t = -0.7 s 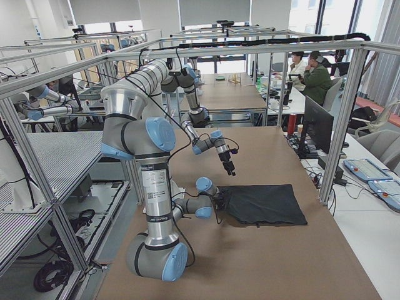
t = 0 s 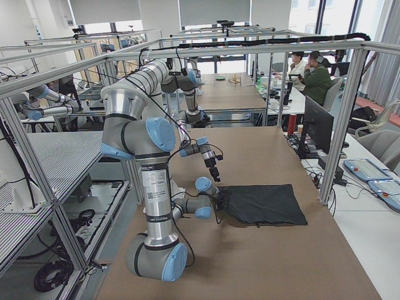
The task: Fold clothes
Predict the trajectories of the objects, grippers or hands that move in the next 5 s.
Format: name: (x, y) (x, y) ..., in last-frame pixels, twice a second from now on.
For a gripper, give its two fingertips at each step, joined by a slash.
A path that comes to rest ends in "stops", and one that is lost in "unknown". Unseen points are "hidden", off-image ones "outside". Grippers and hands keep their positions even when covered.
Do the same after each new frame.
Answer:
black garment: (262, 205) (262, 205) (262, 205) (258, 205) (255, 205) (242, 209) (246, 209) (251, 210) (255, 211) stops
left gripper: (216, 182)/(219, 181) (214, 183)/(217, 182) (213, 184)/(215, 183) (211, 181)/(213, 180) (210, 178)/(211, 178) (206, 172)/(208, 172) (218, 171)/(220, 171) (230, 171)/(233, 170) (242, 170)/(245, 170) (244, 172)/(247, 172) (246, 175)/(249, 174)
right gripper: (224, 208)/(226, 208) (223, 208)/(226, 208) (223, 208)/(225, 207) (219, 206)/(222, 205) (216, 204)/(218, 203) (205, 200)/(207, 199) (216, 199)/(219, 198) (229, 198)/(231, 197) (241, 198)/(244, 197) (247, 199)/(250, 198) (253, 200)/(256, 200)

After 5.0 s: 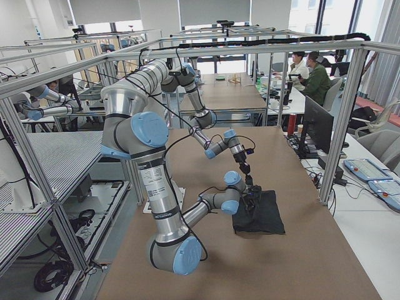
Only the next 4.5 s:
left gripper: (246, 175)/(249, 174) (250, 171)/(253, 170) (253, 167)/(258, 166) (256, 163)/(262, 162) (256, 161)/(262, 160) (257, 162)/(262, 161) (257, 163)/(262, 162) (260, 160)/(264, 159) (263, 151)/(268, 150) (265, 140)/(268, 138)
right gripper: (254, 201)/(256, 200) (253, 199)/(257, 198) (252, 197)/(257, 196) (249, 194)/(255, 193) (251, 196)/(256, 195) (266, 208)/(271, 208) (282, 221)/(286, 220) (298, 230)/(301, 228) (314, 237)/(318, 234) (330, 280)/(336, 271)

